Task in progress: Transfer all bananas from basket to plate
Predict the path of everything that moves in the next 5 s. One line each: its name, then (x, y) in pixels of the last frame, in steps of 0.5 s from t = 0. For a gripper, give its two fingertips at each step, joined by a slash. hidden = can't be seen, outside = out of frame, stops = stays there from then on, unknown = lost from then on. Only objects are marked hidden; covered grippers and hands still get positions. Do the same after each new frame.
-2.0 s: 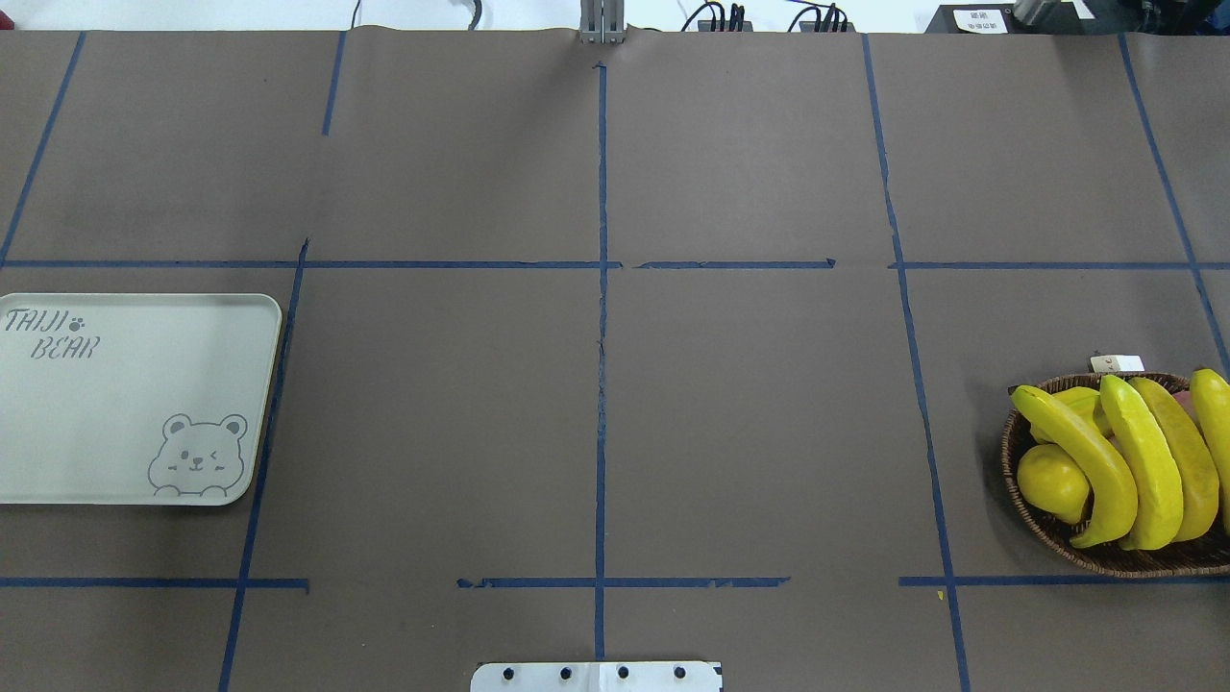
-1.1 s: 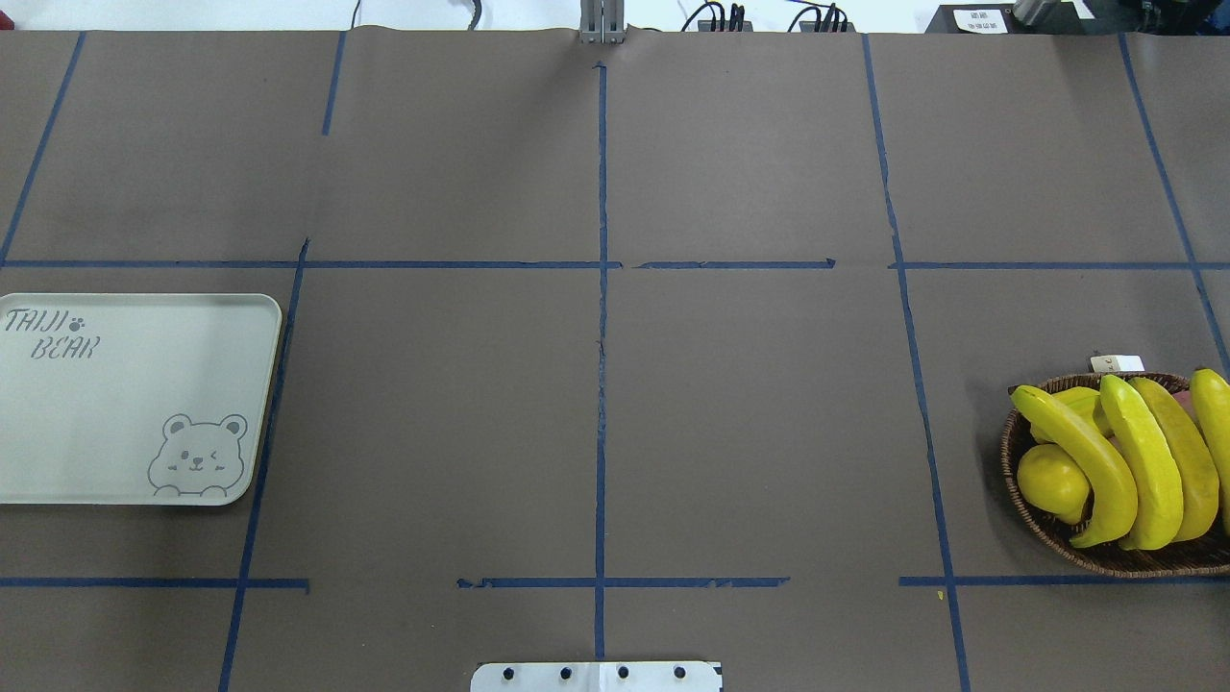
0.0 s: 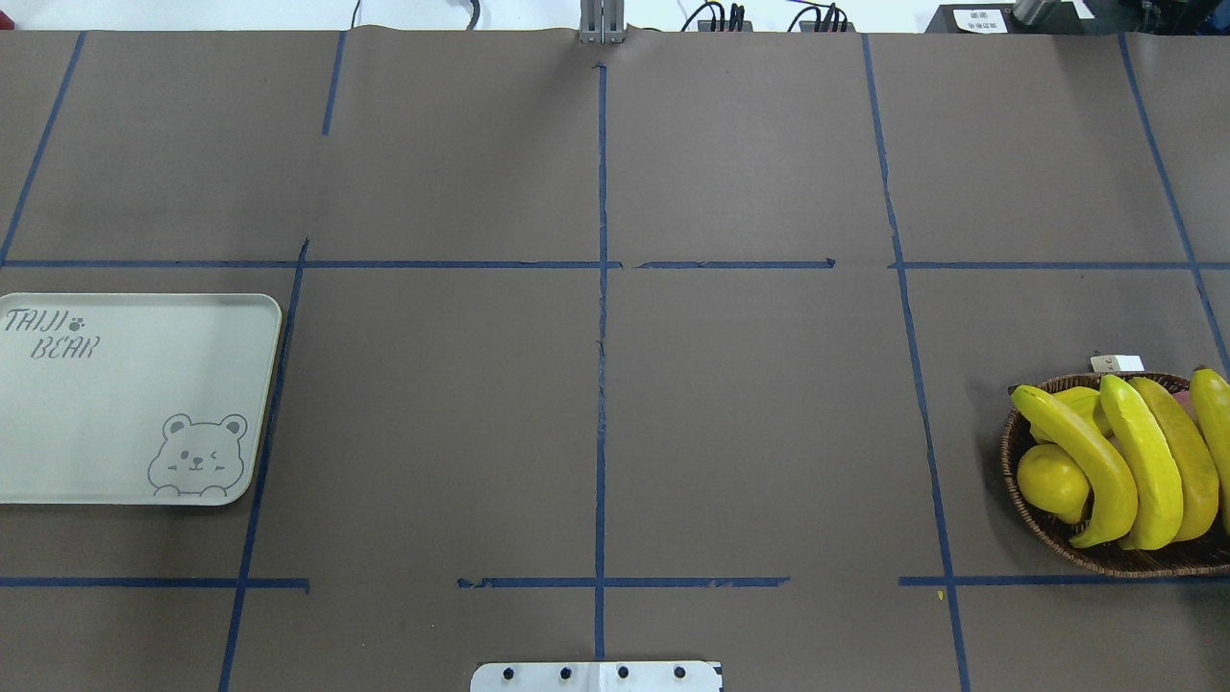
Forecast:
robot's right gripper: outside outside outside outside outside outside (1219, 496)/outside (1222, 497)/outside (1228, 495)/outside outside outside

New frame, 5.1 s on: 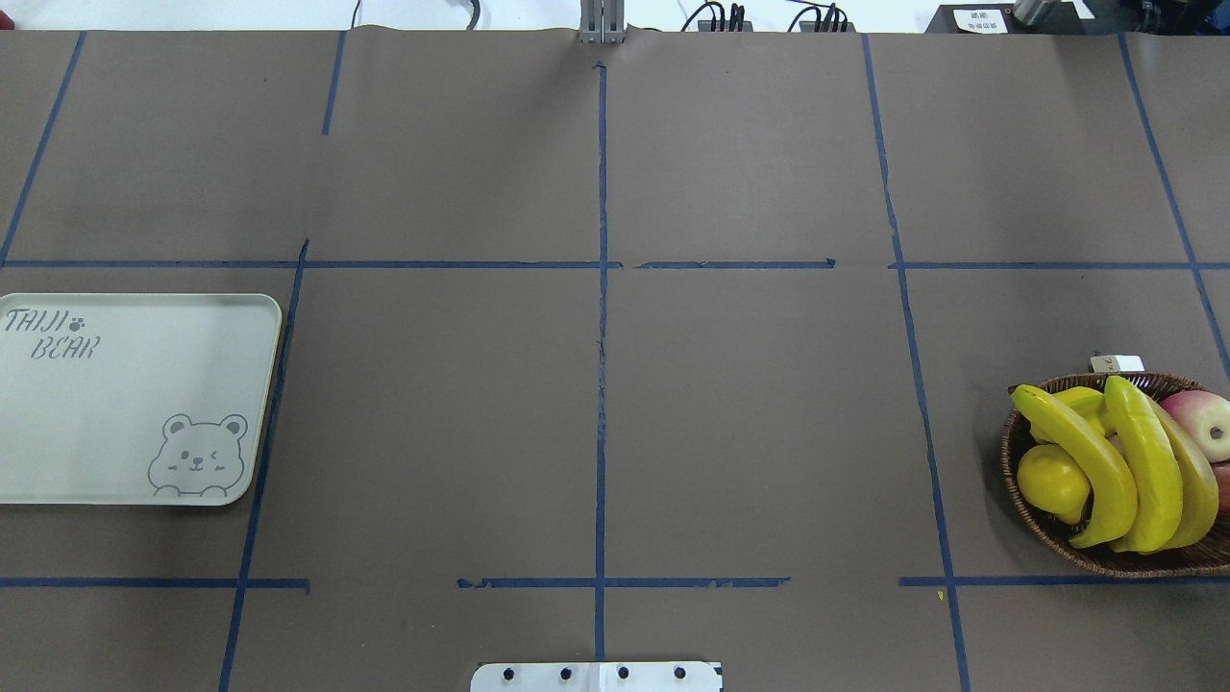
short yellow banana: hidden hidden (884, 212) (718, 265) (624, 303) (575, 324) (556, 333) (550, 344) stops
robot's left gripper: outside outside outside (85, 197)/(142, 189) (309, 188)/(359, 152) (425, 220)/(476, 173) (493, 290)/(545, 252) (527, 309)/(580, 273) (551, 327)/(595, 299) (561, 318)/(583, 304) (559, 318)/(581, 303)
robot's right gripper: outside (1171, 283)/(1202, 273) (862, 259)/(896, 257) (686, 316)/(722, 318) (588, 358)/(626, 363) (546, 376)/(584, 378) (525, 387)/(564, 389) (519, 400)/(559, 401) (519, 401)/(558, 403) (522, 403)/(562, 404) (506, 399)/(584, 404)

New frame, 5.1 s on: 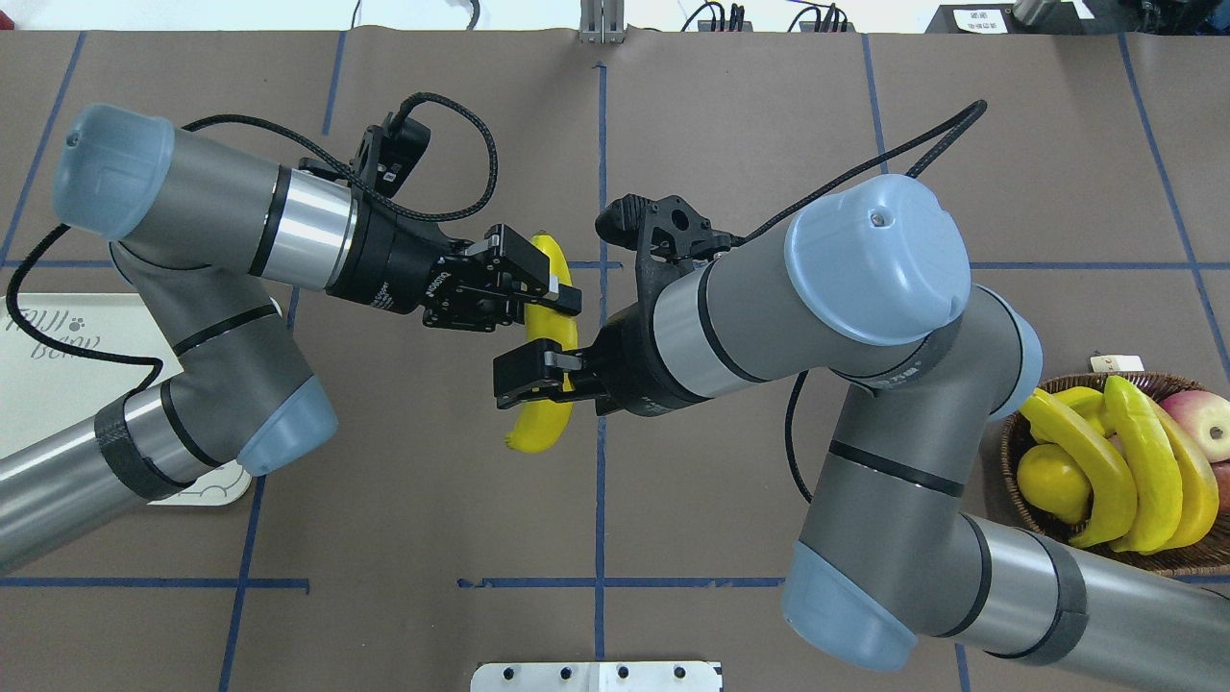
short yellow banana: (548, 344) (492, 320) (310, 297) (119, 326) (17, 369) (11, 377) (12, 377) (17, 378) stops
robot's left gripper: (558, 318)/(580, 304) (513, 299)/(534, 282) (322, 262)/(343, 247) (98, 300)/(122, 292) (18, 353)/(46, 346) (12, 365)/(40, 357) outside/(42, 351) outside/(51, 329) outside/(39, 297) stops
robot's right gripper: (504, 399)/(587, 404) (500, 391)/(593, 399) (575, 366)/(661, 377) (650, 350)/(730, 364) (667, 346)/(746, 361) (671, 345)/(750, 360) (675, 337)/(754, 353) (763, 319)/(839, 338) (946, 369)/(1025, 383) (1058, 410)/(1144, 411) (1116, 452)/(1202, 450)

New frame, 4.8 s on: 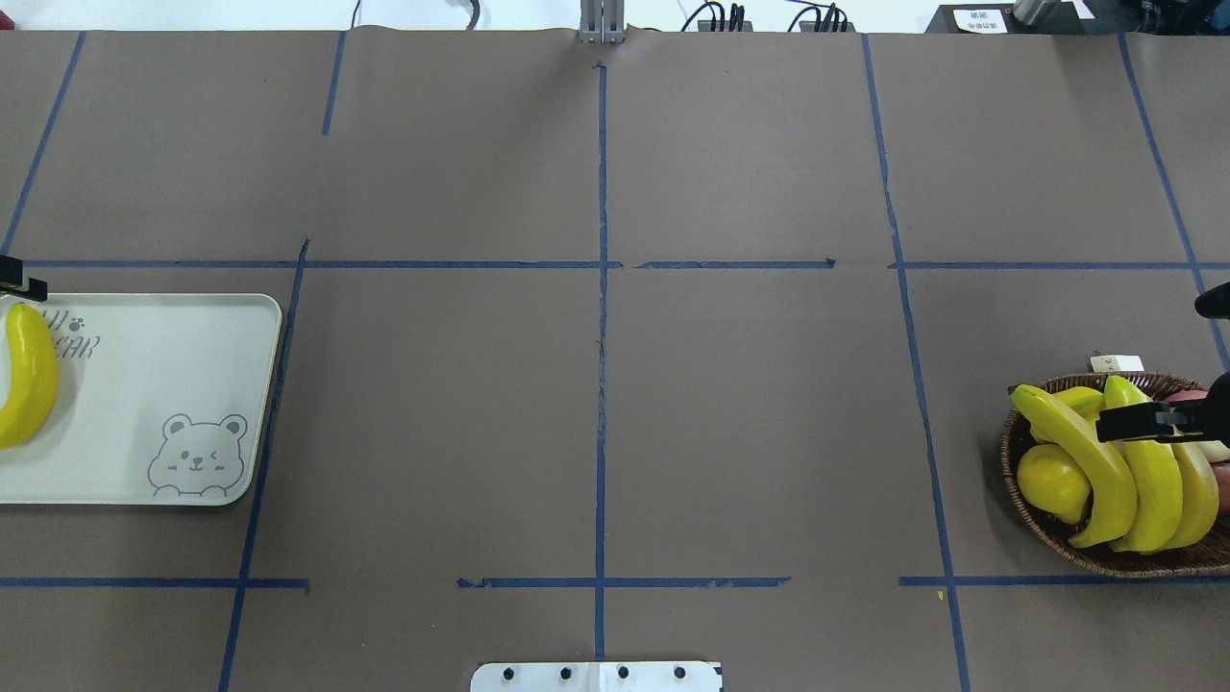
bright yellow banana: (1147, 461) (1147, 461) (1147, 461) (1159, 459) (1175, 455) (1190, 451) (1186, 436) (1083, 402) (904, 357) (726, 314) (627, 342)
robot's left gripper: outside/(43, 294) outside/(45, 295) outside/(47, 292) outside/(48, 291) outside/(49, 291) outside/(49, 290) outside/(51, 288) outside/(58, 284) (144, 262)/(205, 244) (316, 235)/(376, 205) (448, 268)/(512, 230)
robot's right gripper: (1098, 432)/(1185, 431) (1134, 473)/(1213, 467) (1139, 490)/(1202, 482) (1142, 491)/(1191, 485) (1147, 490)/(1183, 486) (1172, 481)/(1205, 476) (1208, 469)/outside (1120, 406)/(1143, 402) (917, 331)/(940, 330) (724, 330)/(753, 332) (614, 367)/(647, 368)

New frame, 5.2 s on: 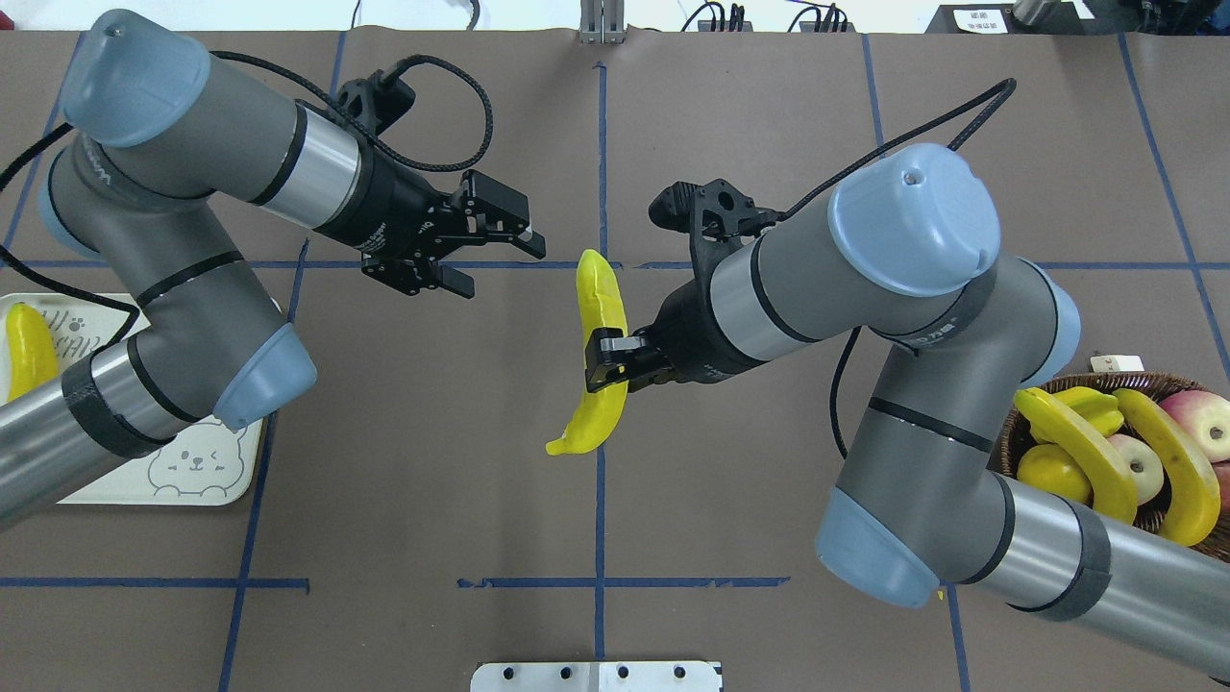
bright yellow banana: (600, 356) (572, 369) (567, 371) (568, 369) (552, 360) (524, 349) (400, 334) (188, 344) (123, 364) (76, 381) (66, 388)
robot's left gripper: (476, 287)/(541, 250) (521, 319)/(588, 286) (547, 348)/(611, 319) (575, 351)/(601, 340) (573, 351)/(599, 340) (537, 329)/(563, 315) (401, 308)/(426, 294) (199, 325)/(227, 316) (113, 355)/(142, 347) (72, 361)/(103, 355) (40, 353)/(119, 339)
robot's right gripper: (589, 382)/(622, 382) (559, 399)/(593, 398) (555, 400)/(589, 399) (555, 401)/(589, 399) (541, 398)/(606, 397) (541, 393)/(626, 393) (631, 382)/(711, 385) (766, 356)/(841, 366) (781, 349)/(856, 361) (777, 344)/(852, 356) (777, 339)/(852, 351)

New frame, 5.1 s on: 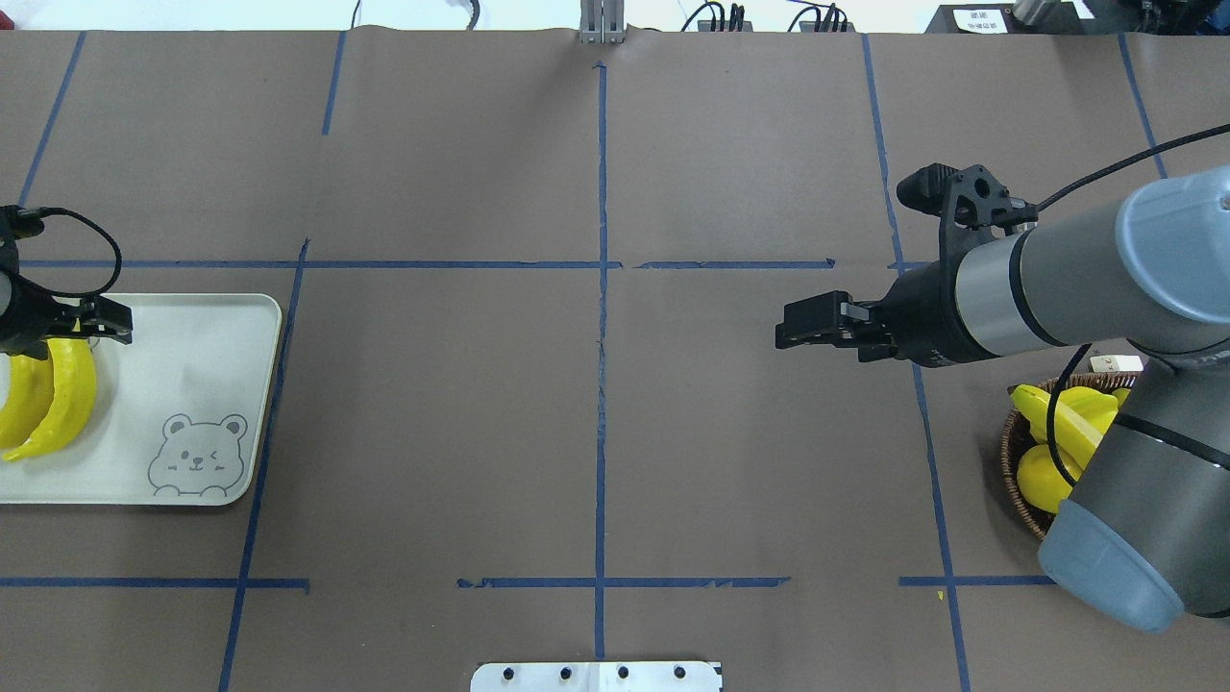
curved yellow banana: (1090, 459) (1090, 459) (1090, 459) (1090, 459) (1090, 459) (1090, 459) (1091, 460) (1096, 463) (1115, 451) (1073, 396) (994, 333)
robot's left gripper: (44, 353)/(123, 339) (66, 344)/(142, 328) (77, 334)/(153, 319) (81, 333)/(157, 317) (81, 333)/(157, 317) (83, 333)/(158, 318) (83, 334)/(159, 318) (83, 334)/(159, 319) (83, 334)/(159, 319) (104, 326)/(179, 311) (276, 302)/(344, 289)
robot's right gripper: (778, 339)/(853, 351) (825, 350)/(900, 364) (966, 388)/(1044, 391) (1057, 421)/(1124, 408) (1090, 442)/(1153, 430) (1080, 459)/(1141, 446) (1073, 475)/(1129, 462) (1080, 480)/(1115, 471) (1100, 472)/(1124, 467) (1098, 421)/(1118, 418) (948, 340)/(969, 340)

